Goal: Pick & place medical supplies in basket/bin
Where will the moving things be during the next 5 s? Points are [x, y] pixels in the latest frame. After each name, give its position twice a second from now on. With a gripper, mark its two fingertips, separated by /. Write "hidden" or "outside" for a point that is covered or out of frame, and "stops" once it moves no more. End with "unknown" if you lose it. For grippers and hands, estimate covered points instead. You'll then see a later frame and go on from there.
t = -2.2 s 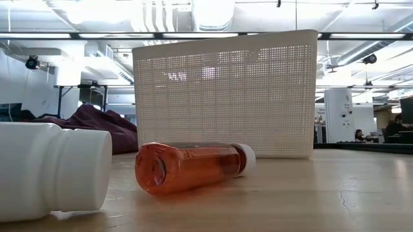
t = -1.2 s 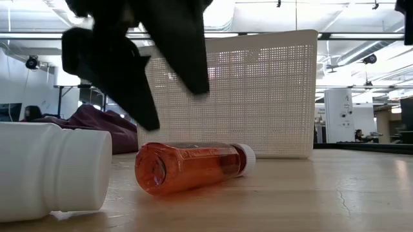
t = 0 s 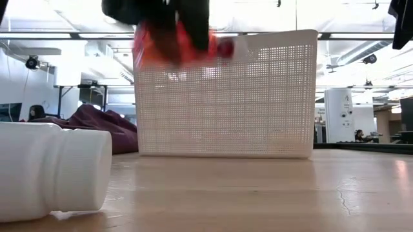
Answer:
red liquid bottle with white cap: [187, 48] [190, 1] hidden hidden hidden hidden hidden hidden hidden hidden hidden
white pill bottle: [44, 171] [44, 171] [44, 171] [44, 171] [44, 171] [45, 174] [89, 169] [144, 164] [173, 158] [191, 155] [201, 153]
robot's left gripper: [184, 60]/[203, 47] outside [189, 20]/[205, 6] outside [60, 42]/outside [35, 103]/outside [50, 168]/[7, 172] [71, 141]/[54, 132] [140, 74]/[135, 55] [209, 117]/[209, 114] [213, 128]/[210, 125]
robot's right gripper: [408, 31]/[398, 49] [401, 30]/[393, 48] outside/[373, 34] outside/[365, 37] outside/[372, 46] [406, 43]/[370, 68] [400, 52]/[371, 75] [400, 52]/[371, 75] [407, 51]/[373, 75] [409, 52]/[377, 76] [411, 55]/[379, 77]

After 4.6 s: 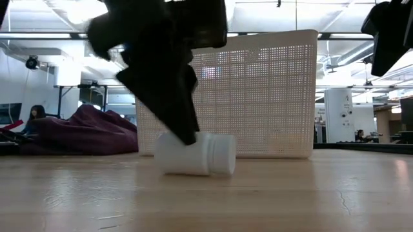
white pill bottle: [195, 154] [203, 152] [211, 151] [219, 149] hidden hidden hidden hidden hidden hidden hidden
robot's left gripper: [203, 127]/[200, 124] [211, 130]/[210, 126] [193, 146]/[194, 143] [204, 141]/[208, 137] outside [186, 19]/[195, 20] outside outside outside outside [53, 38]/[53, 38]
robot's right gripper: [410, 51]/[378, 76] [411, 55]/[379, 77] [410, 55]/[380, 77] [409, 55]/[380, 77] [397, 40]/[370, 65] [391, 30]/[368, 57] [406, 14]/[374, 51] [353, 8]/[336, 45] [349, 12]/[333, 47] [351, 20]/[336, 52] [357, 13]/[339, 56]

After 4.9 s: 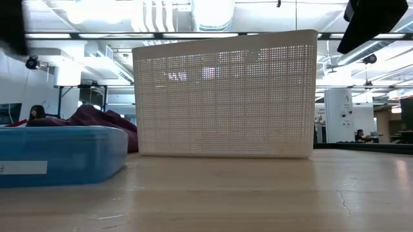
blue first aid kit box: [50, 156] [50, 156] [50, 156] [98, 160] [205, 166] [205, 166] [245, 142] [311, 103] [338, 86] [342, 84] [348, 85]
robot's left gripper: [26, 48]/[26, 48] outside outside [61, 138]/[61, 138] [115, 152]/[115, 152] [96, 171]/[96, 171] [112, 164]/[112, 164] [189, 57]/[189, 57] [243, 10]/[243, 10] [246, 14]/[246, 14] [248, 15]/outside
robot's right gripper: [357, 18]/[340, 55] [335, 27]/[340, 71] [363, 53]/[366, 67] [379, 125]/[384, 134] [359, 169]/[367, 183] [319, 62]/[329, 98] [312, 122]/[322, 145] [397, 163]/[396, 179] [404, 176]/[402, 185] [363, 87]/[363, 110] [368, 111]/[368, 131]

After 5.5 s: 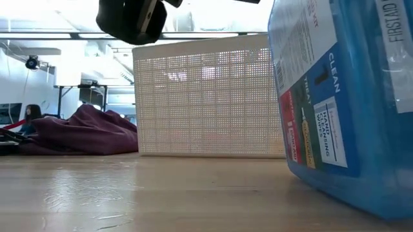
blue first aid kit box: [355, 87] [355, 87] [357, 87] [360, 87] [357, 87] [341, 87] [347, 90] [292, 86] [250, 84] [231, 86] [236, 118]
robot's left gripper: outside outside [267, 1]/outside outside [257, 12]/outside [254, 16]/outside [287, 15]/outside outside [254, 20]/outside [250, 14]/outside outside
robot's right gripper: [369, 113]/[368, 131] [368, 110]/[367, 129] [365, 90]/[364, 113] [360, 41]/[357, 74] [361, 45]/[358, 73] [352, 29]/[350, 61] [351, 31]/[348, 63] [343, 16]/[340, 50] [338, 9]/[335, 45] outside/[310, 29] outside/[284, 29]

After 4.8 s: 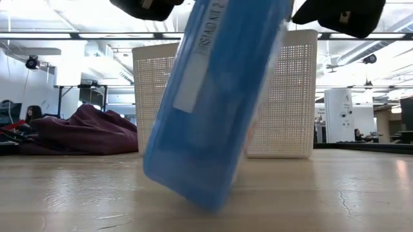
blue first aid kit box: [223, 87] [257, 165] [255, 164] [255, 160] [259, 158] [266, 162] [274, 166] [295, 166] [317, 165] [332, 165] [337, 165]
robot's left gripper: outside [200, 5]/outside [142, 86]/[183, 61] [185, 134]/[208, 121] [187, 137]/[210, 123] [202, 130]/[226, 112] [210, 69]/[230, 48] [198, 102]/[218, 86] [191, 117]/[211, 102] [206, 135]/[227, 117] [247, 98]/[268, 77]
robot's right gripper: outside/[293, 32] outside/[279, 29] [374, 120]/[378, 133] outside [344, 156]/[342, 160] [251, 26]/[256, 48] [351, 101]/[342, 108] [387, 133]/[373, 135] [400, 142]/[388, 143] outside outside

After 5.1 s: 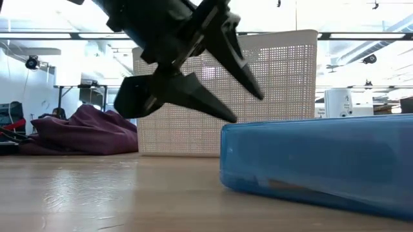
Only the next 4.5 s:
blue first aid kit box: [337, 165] [349, 165] [353, 153] [369, 119] [367, 103] [367, 103] [366, 103] [362, 103] [361, 96] [342, 74]
robot's left gripper: [243, 105]/[264, 84] [267, 140]/[293, 119] [265, 147]/[293, 125] [272, 146]/[301, 122] [267, 149]/[296, 125] [266, 148]/[296, 124] [261, 140]/[291, 115] [236, 142]/[265, 119] [221, 137]/[248, 115] [164, 143]/[188, 114]
robot's right gripper: outside outside outside/[403, 136] [347, 11]/[335, 35] outside/[303, 21] outside/[331, 36] outside/[349, 39] outside/[346, 40] [304, 49]/[367, 79] [344, 64]/[367, 79]

